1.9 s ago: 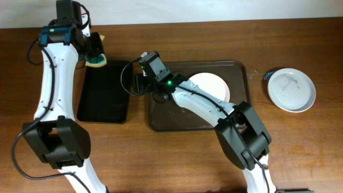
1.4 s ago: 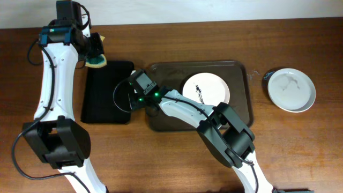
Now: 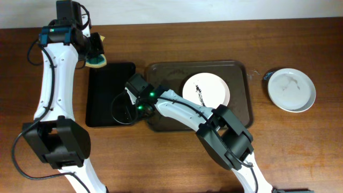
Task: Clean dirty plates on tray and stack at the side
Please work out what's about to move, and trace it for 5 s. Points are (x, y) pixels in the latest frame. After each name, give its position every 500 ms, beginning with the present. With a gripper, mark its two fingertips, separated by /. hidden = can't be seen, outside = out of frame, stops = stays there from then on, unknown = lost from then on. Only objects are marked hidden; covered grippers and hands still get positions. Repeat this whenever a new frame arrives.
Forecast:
green and yellow sponge: (97, 53) (97, 55) (116, 86) (114, 78) (136, 71) (162, 77) (177, 90) (180, 89) (179, 87) (183, 89) (177, 77)
white plate: (206, 94) (206, 94) (206, 94) (206, 94) (201, 94) (189, 94) (181, 91) (182, 86) (182, 89) (185, 90) (195, 84)
robot's left gripper: (95, 52)/(95, 52) (96, 54)/(96, 54) (116, 85)/(116, 85) (119, 98)/(119, 98) (141, 62)/(141, 62) (167, 81)/(167, 81) (186, 106)/(186, 106) (176, 85)/(176, 85) (187, 98)/(187, 98) (178, 94)/(178, 94) (175, 73)/(175, 73)
robot's right gripper: (126, 120)/(135, 116) (142, 99)/(154, 96) (233, 86)/(245, 89) (230, 85)/(242, 88) (222, 91)/(229, 93) (201, 99)/(201, 99) (202, 97)/(202, 97) (202, 94)/(202, 94) (204, 99)/(204, 99) (197, 95)/(198, 95) (215, 90)/(215, 90)

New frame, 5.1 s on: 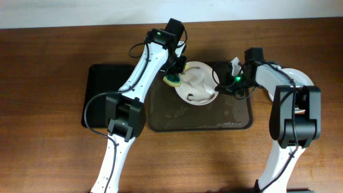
green and yellow sponge: (176, 75) (190, 96) (191, 94) (193, 93) (179, 69) (167, 49) (164, 50) (163, 51) (162, 52) (161, 53) (169, 56)
white plate: (197, 83) (197, 84) (196, 88) (197, 86) (194, 84) (195, 81) (210, 75) (222, 60) (210, 77) (196, 95) (196, 88)
robot's left gripper: (178, 74)/(178, 74) (192, 96)/(192, 96) (188, 96)/(188, 96) (188, 93)/(188, 93) (174, 51)/(174, 51) (168, 47)/(168, 47) (165, 47)/(165, 47) (164, 49)/(164, 49) (163, 51)/(163, 51) (163, 51)/(163, 51) (171, 55)/(171, 55)
robot's right gripper: (216, 90)/(216, 90) (216, 90)/(216, 90) (216, 91)/(216, 91) (216, 91)/(216, 92) (213, 89)/(217, 91) (209, 81)/(209, 81) (237, 71)/(237, 71) (239, 58)/(239, 58) (232, 80)/(232, 80) (212, 79)/(218, 78) (218, 90)/(218, 90)

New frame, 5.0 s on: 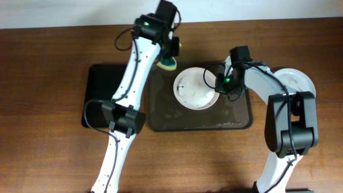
green and yellow sponge: (169, 56) (186, 82) (187, 81) (194, 82) (172, 56) (169, 60) (157, 56) (145, 53) (132, 50) (117, 95) (117, 95)
white plate: (196, 88) (196, 88) (196, 88) (196, 84) (195, 88) (221, 88) (244, 89) (268, 90) (291, 90) stops
robot's left gripper: (171, 55)/(171, 55) (190, 83)/(190, 83) (190, 78)/(190, 78) (199, 83)/(199, 83) (173, 53)/(173, 53) (172, 57)/(172, 57) (171, 58)/(171, 58) (171, 58)/(171, 58) (135, 49)/(135, 49) (106, 95)/(126, 91) (89, 55)/(117, 49)
robot's right gripper: (218, 90)/(218, 90) (218, 91)/(218, 91) (217, 91)/(217, 91) (217, 91)/(217, 91) (215, 93)/(216, 93) (245, 83)/(245, 83) (245, 81)/(245, 81) (316, 99)/(317, 99) (270, 73)/(288, 84) (250, 74)/(272, 82) (273, 93)/(306, 99)

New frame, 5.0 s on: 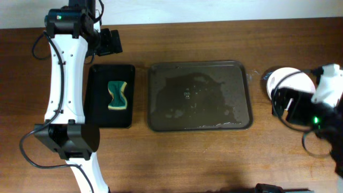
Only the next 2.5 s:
robot's left gripper: (89, 55)/(117, 49) (90, 55)/(117, 49) (90, 55)/(117, 49) (74, 95)/(107, 95) (85, 123)/(114, 123) (85, 123)/(114, 123)
robot's right gripper: (273, 93)/(306, 99) (243, 114)/(273, 109) (238, 118)/(265, 114) stops

